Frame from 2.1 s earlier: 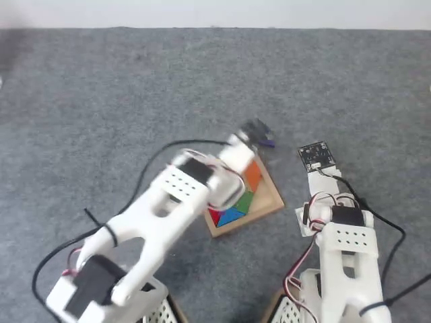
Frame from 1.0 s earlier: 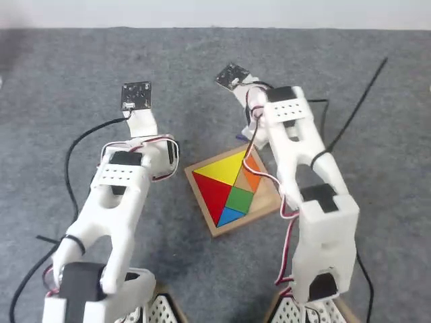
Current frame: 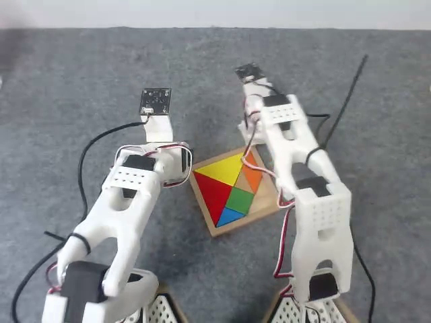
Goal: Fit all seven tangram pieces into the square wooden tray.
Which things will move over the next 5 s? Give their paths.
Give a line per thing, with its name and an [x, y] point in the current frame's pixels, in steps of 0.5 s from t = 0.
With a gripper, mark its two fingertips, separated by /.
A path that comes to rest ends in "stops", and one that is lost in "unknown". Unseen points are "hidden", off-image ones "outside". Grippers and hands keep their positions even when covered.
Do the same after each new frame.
purple triangle tangram piece: [264, 137] [294, 133] [294, 131] [292, 131] [292, 131] [293, 131] [292, 133] [293, 135] [309, 158] [320, 174] [321, 177]
right gripper: [256, 141]/[271, 134] [296, 145]/[307, 135] [288, 140]/[304, 133] [279, 136]/[296, 127] [281, 140]/[297, 131] [298, 155]/[309, 142] [290, 126]/[307, 122] [287, 124]/[307, 124] [301, 156]/[317, 151] [302, 168]/[315, 156] [291, 159]/[300, 141]

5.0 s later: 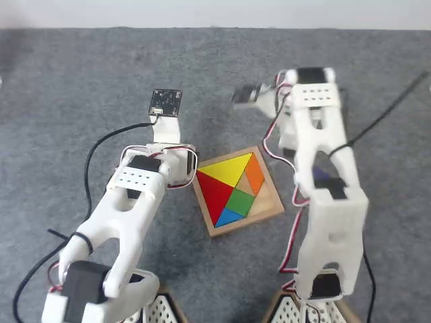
purple triangle tangram piece: [321, 177] [322, 179] [321, 180] [320, 181] [317, 182] [315, 183] [315, 183] [315, 183] [312, 182] stops
right gripper: [291, 159]/[300, 141] [314, 194]/[325, 175] [316, 197]/[328, 177] [316, 194]/[328, 177] [310, 191]/[323, 176] [301, 183]/[318, 172] [299, 176]/[322, 173] [298, 180]/[322, 178] [297, 179]/[321, 177] [298, 176]/[320, 177] [301, 175]/[320, 176]

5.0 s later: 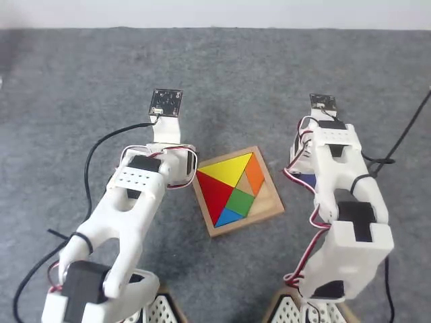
purple triangle tangram piece: [310, 180] [306, 165] [238, 179] [241, 196] [246, 197] [247, 198] [247, 201] [247, 204] [253, 204] [259, 203] [262, 202]
left gripper: [178, 170]/[188, 172] [178, 170]/[188, 172] [159, 166]/[169, 168] [130, 163]/[140, 159] [129, 163]/[137, 158] [128, 163]/[137, 158] [127, 163]/[136, 158] [127, 162]/[135, 157] [129, 162]/[138, 158] [131, 162]/[140, 158] [134, 161]/[143, 158]
right gripper: [301, 175]/[320, 176] [291, 166]/[311, 159] [248, 192]/[246, 172] [252, 198]/[243, 185] [256, 195]/[243, 187] [253, 195]/[243, 187] [240, 197]/[243, 185] [224, 193]/[243, 189] [230, 196]/[250, 190] [238, 199]/[257, 192] [238, 191]/[258, 184]

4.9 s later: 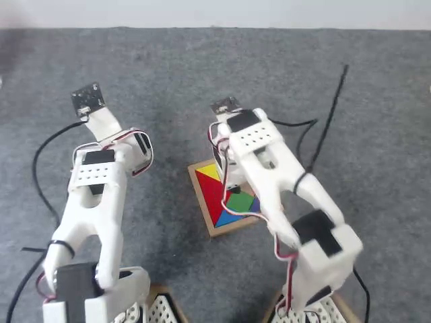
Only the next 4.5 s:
left gripper: [131, 162]/[140, 158] [145, 157]/[156, 155] [170, 143]/[196, 144] [199, 155]/[225, 164] [163, 141]/[191, 145] [147, 153]/[175, 154] [152, 178]/[180, 182] [154, 188]/[181, 193] [153, 194]/[181, 199] [152, 199]/[181, 205]
right gripper: [236, 192]/[256, 184] [247, 188]/[267, 180] [288, 196]/[308, 191] [292, 202]/[313, 198] [293, 194]/[315, 190] [294, 195]/[316, 192] [293, 210]/[315, 206] [293, 214]/[315, 209] stops

